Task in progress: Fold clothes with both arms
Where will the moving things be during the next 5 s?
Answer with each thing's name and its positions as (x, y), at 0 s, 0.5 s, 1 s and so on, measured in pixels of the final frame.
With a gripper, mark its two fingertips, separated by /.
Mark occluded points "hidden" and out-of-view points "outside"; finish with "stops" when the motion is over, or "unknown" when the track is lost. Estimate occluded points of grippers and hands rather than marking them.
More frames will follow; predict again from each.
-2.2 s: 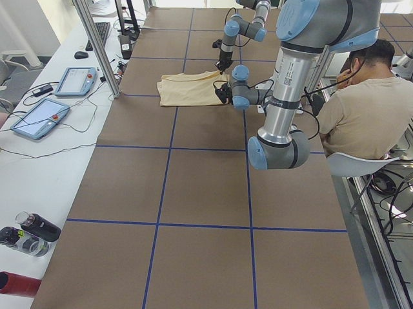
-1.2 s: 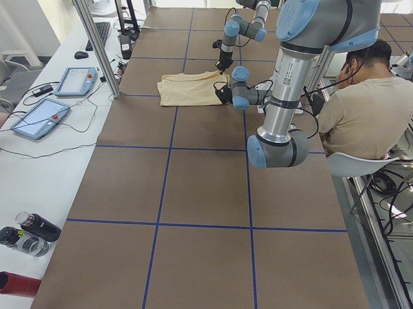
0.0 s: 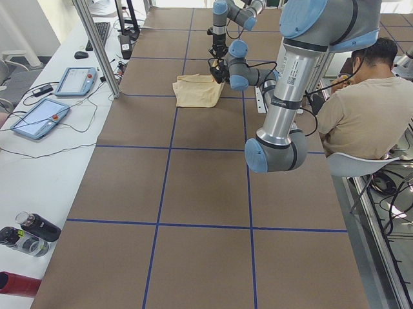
pale yellow garment: (199, 89) (196, 90) (193, 91) (191, 91) stops
robot's left gripper: (224, 81)/(224, 81) (199, 86)/(199, 86) (186, 92)/(186, 92) (180, 96)/(179, 96) (170, 104)/(167, 97) (165, 104)/(162, 96) (160, 117)/(162, 108) (154, 149)/(159, 140) (148, 191)/(159, 178) (153, 218)/(167, 200) (158, 224)/(170, 204)
robot's right gripper: (220, 63)/(220, 63) (197, 66)/(198, 66) (182, 72)/(183, 72) (178, 76)/(179, 75) (168, 75)/(173, 75) (156, 66)/(168, 64) (158, 51)/(168, 48) (167, 30)/(174, 26) (184, 16)/(187, 11) (195, 12)/(196, 7) (194, 10)/(195, 4)

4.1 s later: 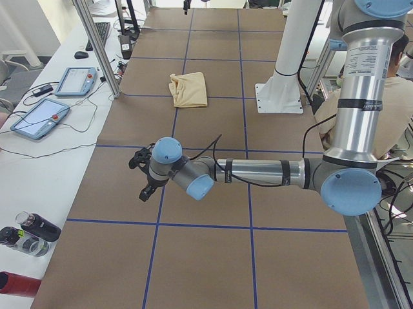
robot's left gripper: (147, 200)/(161, 184) (155, 221)/(169, 203) (159, 224)/(170, 204) (166, 215)/(174, 194) (168, 218)/(179, 198) (167, 222)/(179, 202) (170, 220)/(181, 200) (172, 221)/(183, 200) (180, 210)/(189, 188) (187, 214)/(194, 191) (186, 218)/(193, 196)
robot's right gripper: (188, 14)/(190, 8) (196, 12)/(197, 6) (194, 9)/(195, 4) (196, 9)/(197, 4) (198, 9)/(199, 4) (202, 9)/(203, 4) (201, 8)/(202, 3) (202, 7)/(202, 2) (202, 7)/(203, 1) (205, 8)/(206, 3) (206, 9)/(207, 4)

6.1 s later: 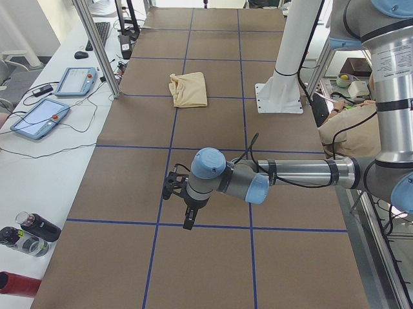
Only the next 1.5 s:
robot's left gripper: (184, 225)/(191, 202) (179, 221)/(186, 199) stops

